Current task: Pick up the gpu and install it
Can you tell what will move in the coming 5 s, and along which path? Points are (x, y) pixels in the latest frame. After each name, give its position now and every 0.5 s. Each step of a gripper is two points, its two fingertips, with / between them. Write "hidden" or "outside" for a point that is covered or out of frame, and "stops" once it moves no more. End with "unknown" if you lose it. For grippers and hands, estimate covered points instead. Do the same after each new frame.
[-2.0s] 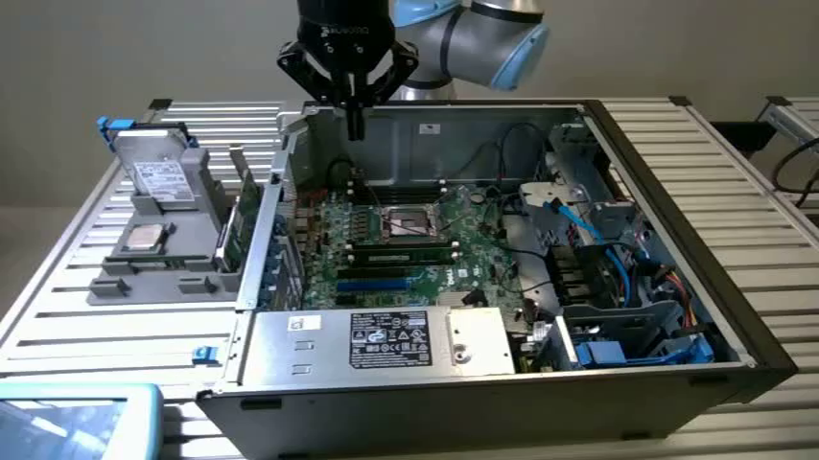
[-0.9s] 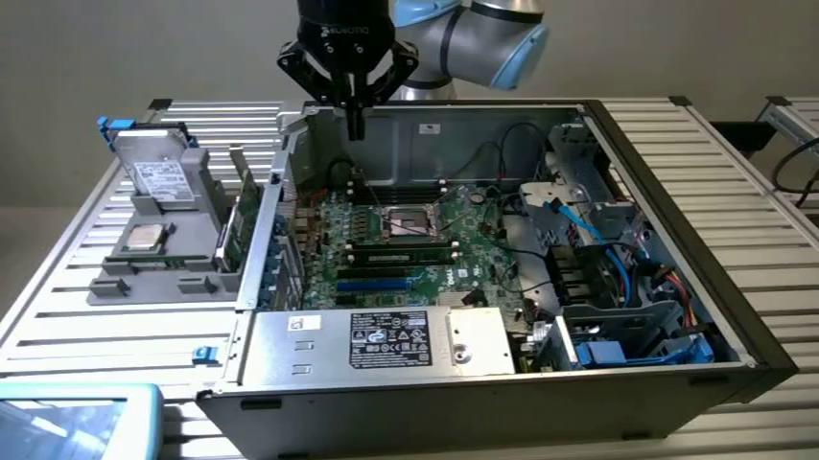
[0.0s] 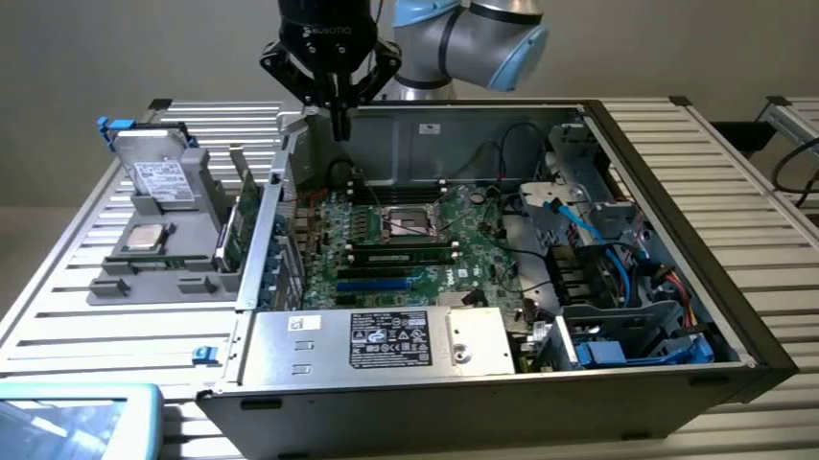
gripper: (343, 134)/(342, 134) (328, 135)/(326, 135) (308, 137)/(306, 137) (286, 139)/(285, 139) (265, 141)/(264, 141) (244, 142)/(242, 142) (226, 143)/(224, 143) (219, 144)/(217, 144) stops

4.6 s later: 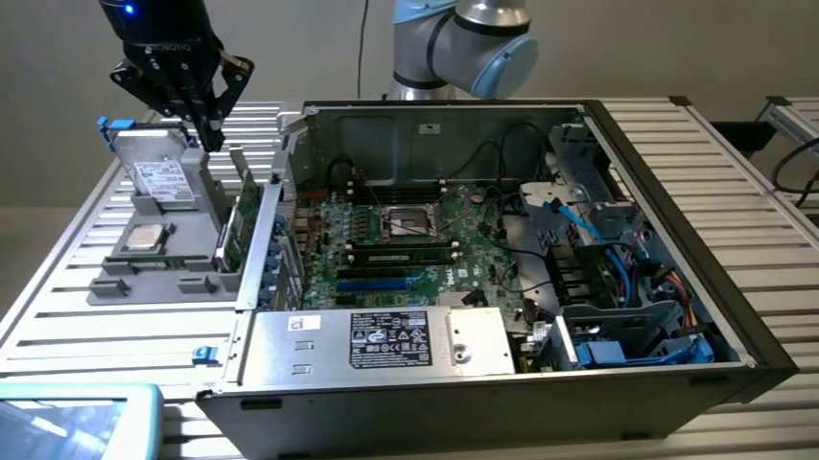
gripper: (216, 146)/(215, 146) (216, 146)/(215, 146) (216, 146)/(215, 146) (218, 146)/(213, 146) (226, 146)/(204, 146) (222, 149)/(191, 149) (216, 155)/(186, 155) (218, 161)/(188, 161) (221, 167)/(191, 167) (223, 169)/(193, 169) (224, 172)/(195, 173)

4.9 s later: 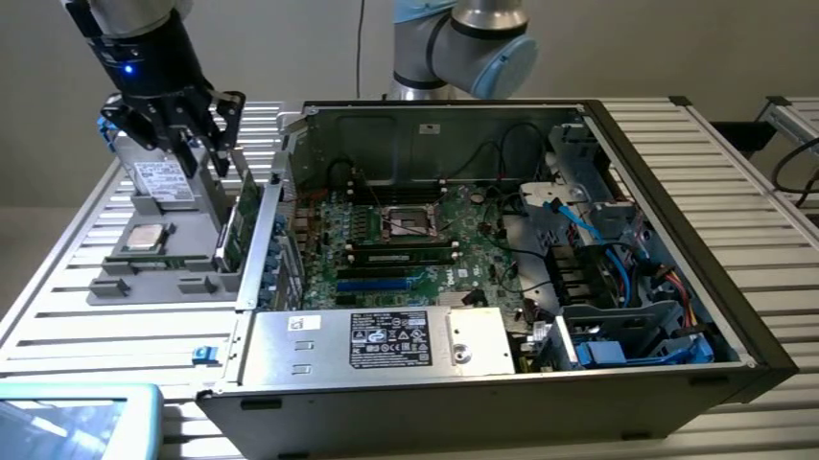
gripper: (224, 171)/(195, 172) (225, 177)/(196, 178) (226, 182)/(198, 183) (228, 188)/(200, 189) (230, 193)/(202, 194) (233, 199)/(205, 200) (234, 204)/(207, 206) (237, 208)/(210, 210) (239, 213)/(213, 214) (241, 218)/(215, 219) (244, 220)/(218, 222)

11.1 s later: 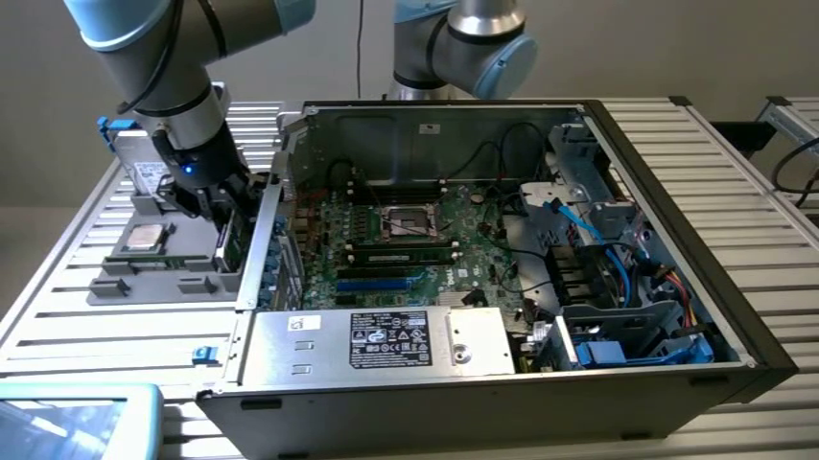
green graphics card: (238, 221) (238, 221) (238, 221) (239, 221) (239, 220) (237, 218) (232, 209) (226, 200) (220, 188) (214, 175) (208, 162)
gripper: (253, 230)/(228, 231) (252, 230)/(227, 231) (253, 230)/(228, 231) (249, 231)/(232, 231) (248, 231)/(233, 231) (246, 228)/(232, 228) (241, 216)/(227, 216) (237, 203)/(222, 204) (232, 190)/(216, 190) (226, 176)/(210, 176) (220, 161)/(204, 161)

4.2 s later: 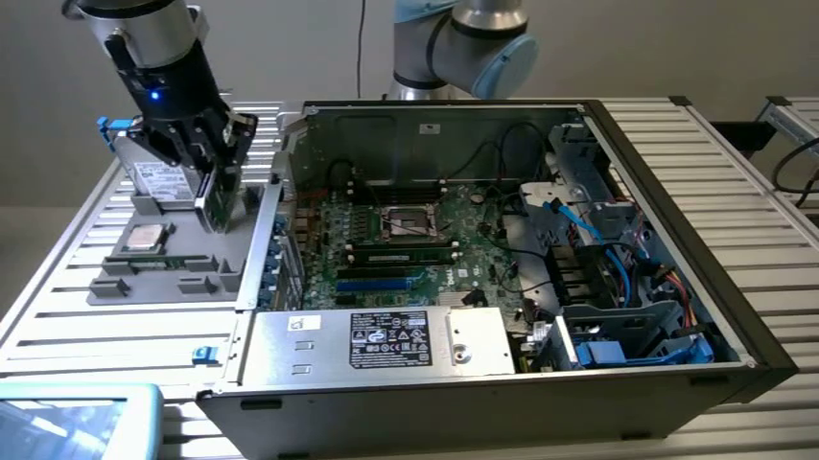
green graphics card: (218, 183) (211, 170) (206, 157) (203, 146) (203, 134) (213, 121) (231, 111) (251, 107) (272, 105) (292, 105) (313, 106)
gripper: (229, 184)/(213, 185) (224, 170)/(207, 170) (218, 155)/(201, 155) (214, 140)/(197, 140) (217, 125)/(199, 125) (228, 112)/(209, 112) (245, 100)/(226, 100) (265, 96)/(246, 96) (287, 95)/(268, 95) (305, 96)/(286, 96) (325, 98)/(305, 98)

